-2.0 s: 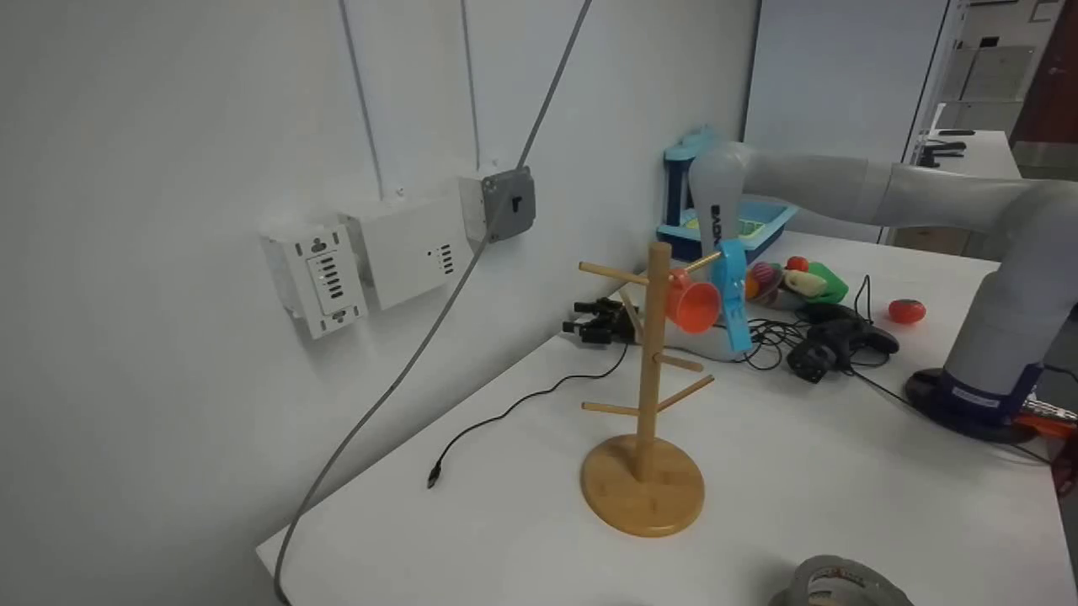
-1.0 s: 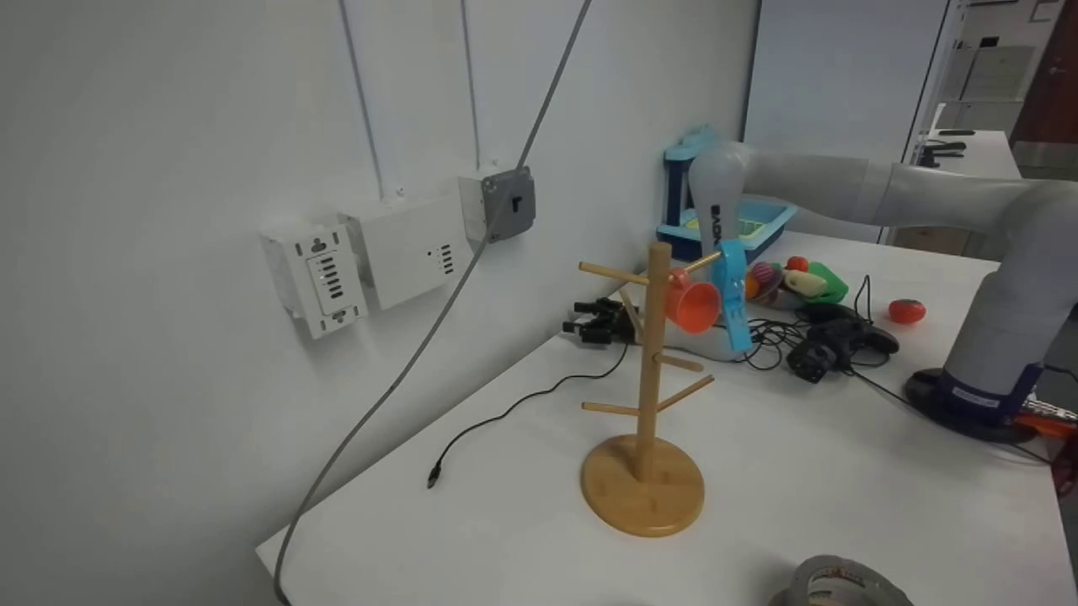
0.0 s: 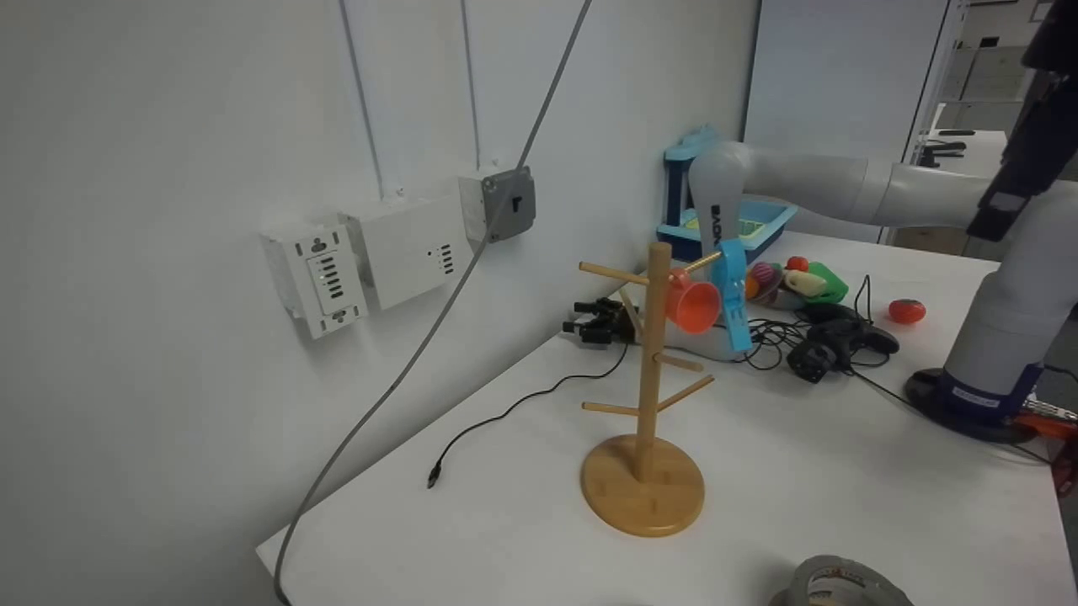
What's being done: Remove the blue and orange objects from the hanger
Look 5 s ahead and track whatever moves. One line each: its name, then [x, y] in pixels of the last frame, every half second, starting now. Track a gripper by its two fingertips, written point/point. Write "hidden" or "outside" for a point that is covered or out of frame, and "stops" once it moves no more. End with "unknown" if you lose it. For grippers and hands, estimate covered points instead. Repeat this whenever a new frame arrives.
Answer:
gripper: [993, 209]/[984, 235] [946, 224]/[936, 243] [945, 231]/[933, 251] [891, 253]/[867, 275] [837, 263]/[797, 284] [814, 273]/[765, 297] [804, 282]/[753, 311] [794, 279]/[742, 310] [785, 282]/[734, 312] [787, 291]/[737, 322] [787, 299]/[739, 331]

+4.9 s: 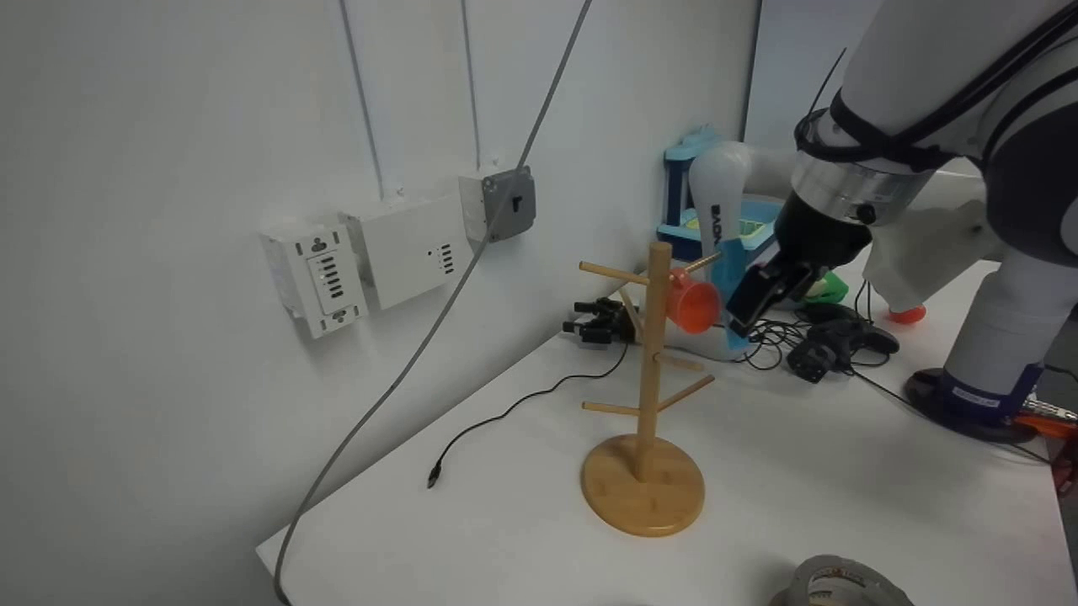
blue spring clamp: [733, 293] [733, 292] [733, 292] [732, 288] [732, 280] [731, 272] [735, 259] [745, 235] [767, 228] [821, 273] [856, 336]
gripper: [789, 297]/[740, 329] [776, 300]/[727, 332] [766, 305]/[717, 338] [769, 304]/[723, 333] [754, 312]/[734, 325] [747, 316]/[735, 324] [749, 308]/[736, 315] [761, 275]/[747, 282] [773, 269]/[758, 275] [840, 316]/[825, 323] [895, 394]/[879, 402]

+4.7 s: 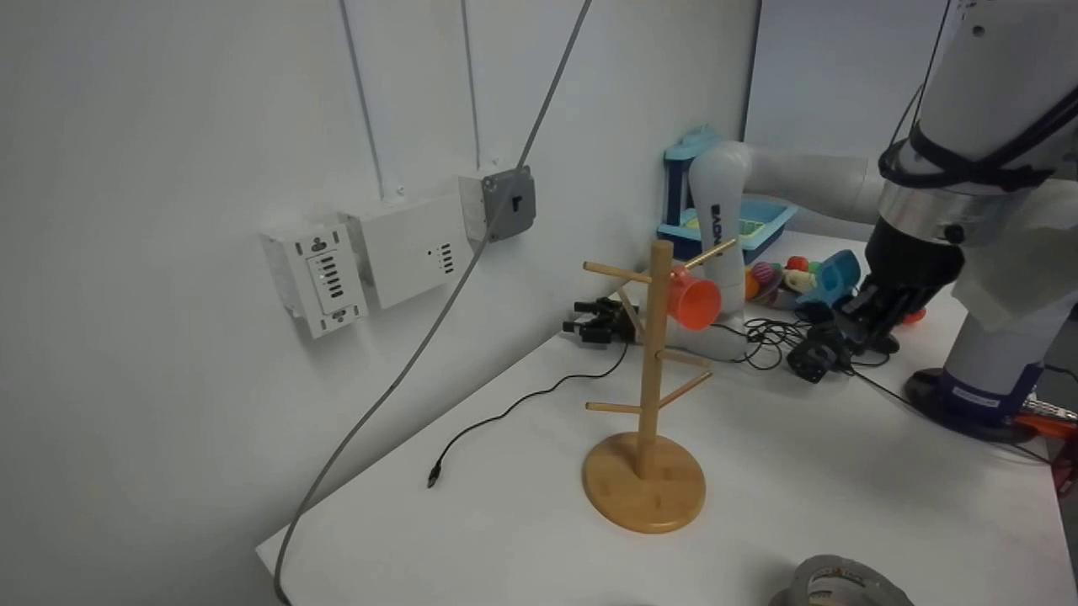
blue spring clamp: [839, 288] [859, 356] [857, 403] [850, 435] [831, 465] [812, 494] stops
gripper: [868, 340]/[853, 348] [902, 424]/[886, 432] [899, 464]/[884, 473] [903, 482]/[890, 494] [909, 502]/[897, 514] [914, 500]/[889, 526] [911, 468]/[864, 515] [854, 389]/[813, 432] [814, 320]/[777, 359] [801, 280]/[765, 314] [802, 281]/[766, 315]

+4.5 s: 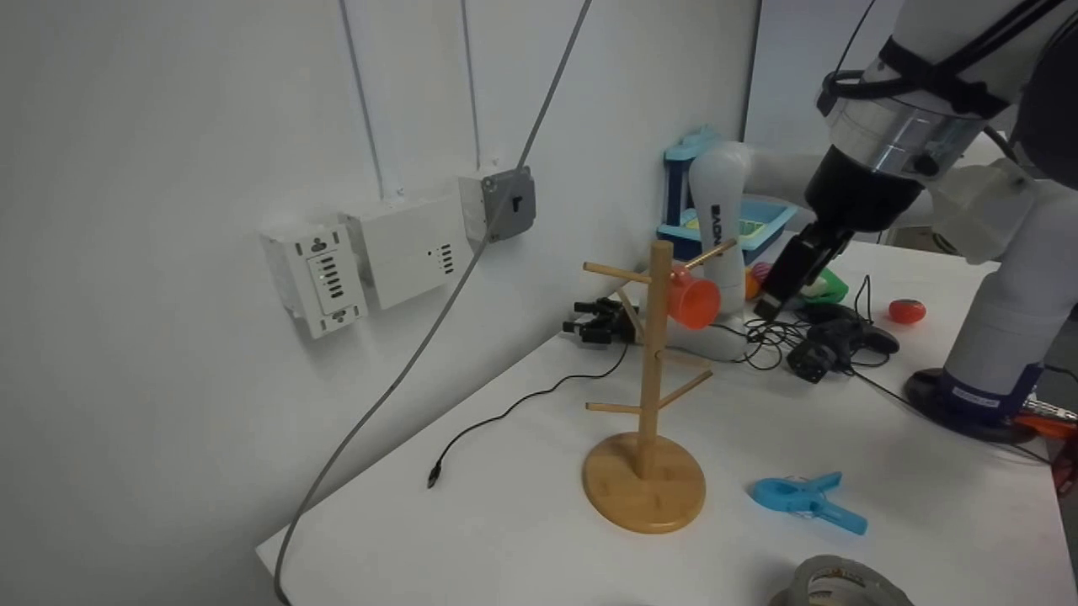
orange plastic cup: [691, 300] [691, 300] [691, 300] [691, 300] [691, 300] [690, 299] [689, 299] [689, 298] [688, 295] [691, 288] [697, 278]
gripper: [801, 281]/[765, 314] [802, 281]/[766, 315] [783, 268]/[747, 306] [771, 263]/[734, 302] [757, 279]/[722, 315] [748, 283]/[719, 313] [738, 296]/[720, 313] [743, 282]/[711, 314] [721, 287]/[703, 302] [706, 292]/[703, 295] [712, 283]/[710, 285]

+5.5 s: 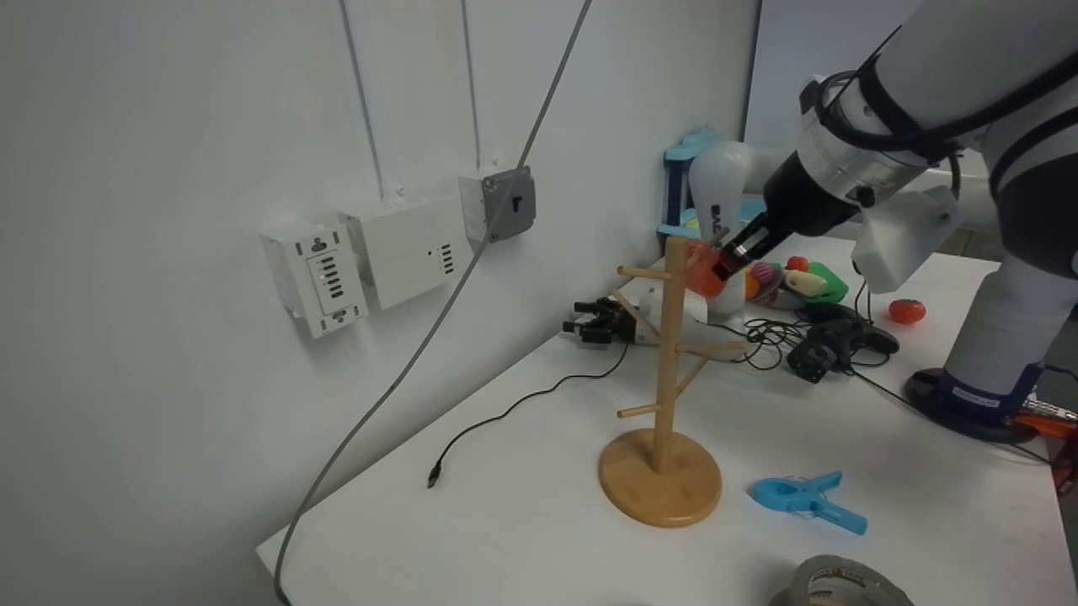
orange plastic cup: [704, 269] [712, 260] [718, 256] [732, 253] [740, 249] [745, 245] [763, 235] [779, 249] [790, 283] [801, 330] [812, 384]
gripper: [722, 272]/[719, 273] [730, 261]/[727, 263] [740, 258]/[737, 260] [757, 253]/[754, 255] [765, 251]/[762, 253] [771, 246]/[767, 248] [780, 239]/[776, 241] [815, 219]/[811, 221] [817, 275]/[814, 276] [824, 329]/[821, 331] [836, 387]/[833, 388]

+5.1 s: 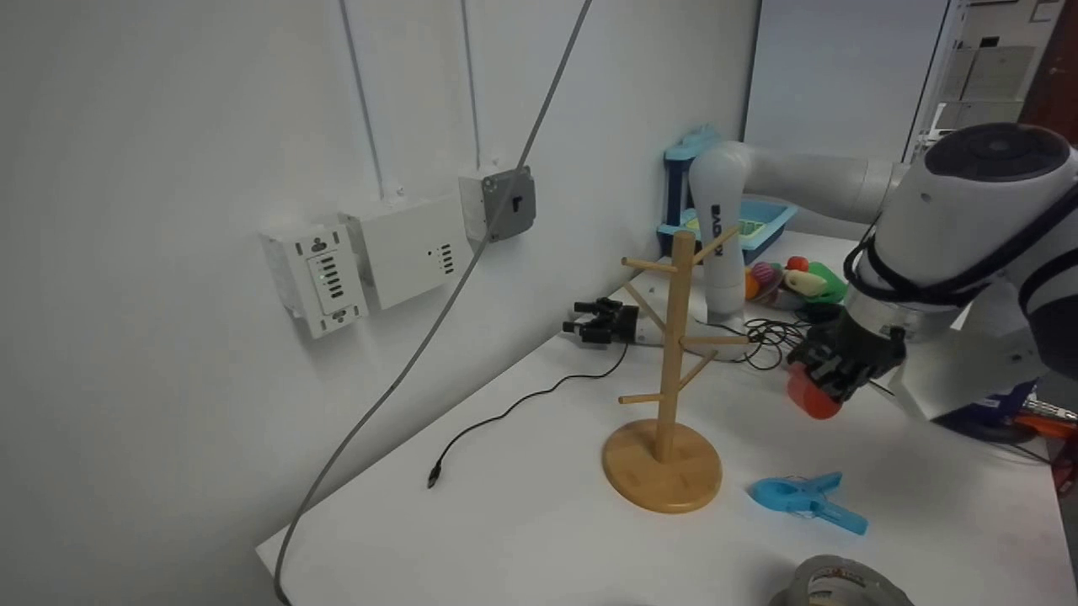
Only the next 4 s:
orange plastic cup: [814, 391] [812, 446] [806, 467] [805, 472] [821, 479] [832, 479] stops
gripper: [837, 395]/[833, 396] [838, 452]/[835, 454] [834, 478]/[830, 478] [833, 482]/[829, 483] [857, 484]/[822, 488] [869, 464]/[808, 472] [859, 402]/[805, 420] [831, 317]/[780, 338] [824, 266]/[774, 285]

